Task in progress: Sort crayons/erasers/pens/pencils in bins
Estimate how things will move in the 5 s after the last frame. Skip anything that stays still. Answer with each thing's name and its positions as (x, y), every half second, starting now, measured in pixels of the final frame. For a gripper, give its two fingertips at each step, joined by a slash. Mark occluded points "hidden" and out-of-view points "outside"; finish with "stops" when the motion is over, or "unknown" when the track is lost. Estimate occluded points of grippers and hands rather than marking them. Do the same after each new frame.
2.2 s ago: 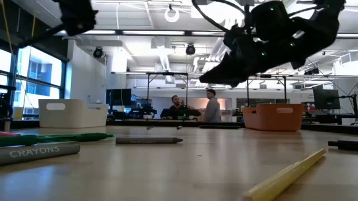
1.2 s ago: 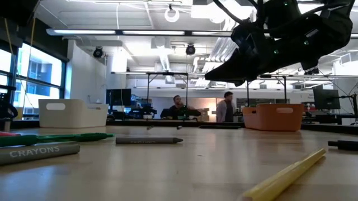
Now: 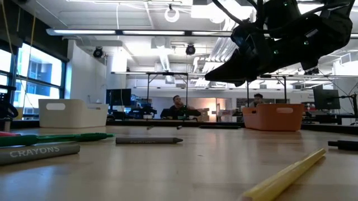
robot's left gripper: outside (79, 30)/(79, 30) (109, 36)/(109, 36) (114, 29)/(114, 29) (95, 21)/(95, 21) (90, 25)/(90, 25) (91, 28)/(91, 28) stops
robot's right gripper: (205, 78)/(205, 78) (205, 77)/(205, 77) (202, 73)/(202, 73) (192, 76)/(192, 76) (180, 81)/(180, 81) (174, 115)/(177, 115) (170, 128)/(178, 128) (177, 130)/(180, 130) (181, 122)/(189, 122) (176, 122)/(185, 123) (175, 128)/(182, 129)

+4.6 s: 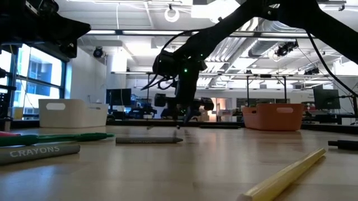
small dark crayon: (178, 127) (178, 127) (178, 126) (178, 124) (182, 102) (211, 89) (246, 88) hidden hidden hidden hidden
robot's left gripper: (91, 28)/(91, 28) (91, 28)/(91, 28) (91, 28)/(91, 28) (91, 28)/(91, 28) (91, 28)/(91, 28) (91, 28)/(91, 28) (91, 28)/(91, 28) (91, 28)/(91, 28) (91, 28)/(91, 28) (92, 28)/(92, 28) (100, 36)/(100, 36)
robot's right gripper: (176, 122)/(185, 123) (175, 129)/(182, 129) (179, 129)/(180, 129) (177, 124)/(178, 123) (173, 103)/(174, 103) (212, 79)/(212, 79) (265, 93)/(265, 93) (275, 109)/(275, 109) (275, 119)/(275, 119) (270, 115)/(274, 113) (241, 81)/(241, 81)

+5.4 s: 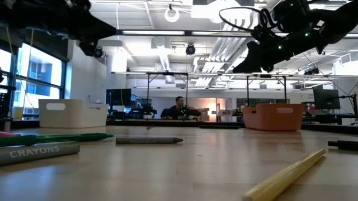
grey-green pen: (150, 127) (150, 127) (150, 127) (150, 127) (149, 128) (148, 128) (143, 122) (141, 128) (142, 128) (146, 128) (130, 118)
robot's left gripper: (116, 32)/(116, 31) (143, 64)/(143, 64) (156, 95)/(158, 94) (150, 120)/(158, 120) (146, 127)/(151, 127) (135, 128)/(136, 128) (130, 110)/(130, 110) (130, 118)/(132, 118) (127, 128)/(131, 129) (127, 134)/(127, 134) (123, 110)/(123, 110)
robot's right gripper: (233, 71)/(233, 71) (229, 63)/(229, 63) stops

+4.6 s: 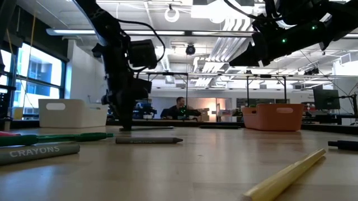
grey-green pen: (147, 128) (126, 116) (105, 103) (92, 98) (89, 104) hidden hidden hidden hidden hidden hidden
robot's left gripper: (127, 132)/(127, 132) (119, 102)/(119, 102) (86, 87)/(86, 87) (76, 97)/(76, 97) (73, 105)/(73, 105) (72, 106)/(72, 106) (97, 77)/(97, 77) (133, 42)/(133, 42) (124, 37)/(124, 37) (122, 34)/(122, 34) (122, 34)/(122, 34)
robot's right gripper: (229, 64)/(229, 64) (229, 64)/(229, 64) (229, 65)/(229, 65) (230, 65)/(230, 65) (229, 65)/(229, 65) (229, 65)/(229, 65) (229, 65)/(229, 65) (230, 67)/(230, 67) (265, 75)/(265, 75) outside outside

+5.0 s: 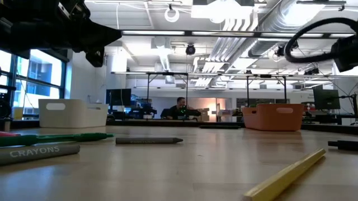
black click pen: (348, 145) (304, 108) (260, 70) (213, 43) (161, 30) (140, 25) (140, 25) (129, 19) (112, 12) hidden hidden
robot's left gripper: (122, 34)/(122, 34) (122, 33)/(122, 33) (122, 33)/(122, 33) (120, 30)/(120, 29) (118, 13)/(111, 2) (140, 10)/outside (152, 3)/outside outside outside outside outside
robot's right gripper: outside outside (357, 98)/(356, 98) (190, 32)/(190, 32) (140, 28)/(140, 29) (140, 23)/(140, 24) (140, 23)/(140, 24) (140, 24)/(143, 34) (175, 49)/(176, 52) (182, 62)/(182, 63) (182, 63)/(182, 63)

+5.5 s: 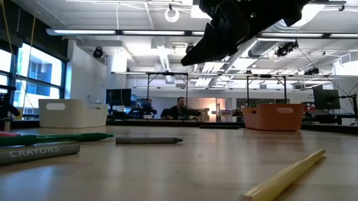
pink pen: (7, 135) (7, 135) (7, 135) (7, 135) (7, 135) (7, 135) (7, 135) (7, 134) (20, 130) (66, 119) (94, 128)
robot's left gripper: outside outside outside (59, 31)/(59, 31) (57, 104)/(52, 104) (44, 131)/(25, 130) (36, 136)/(21, 136) (32, 140)/(19, 140) (44, 139)/(43, 139) (97, 97)/(97, 97) (117, 74)/(117, 74)
robot's right gripper: (182, 63)/(182, 63) (183, 64)/(183, 64) (183, 64)/(183, 64) (183, 64)/(183, 64) (185, 68)/(185, 68) (187, 69)/(187, 69) (187, 70)/(187, 70) stops

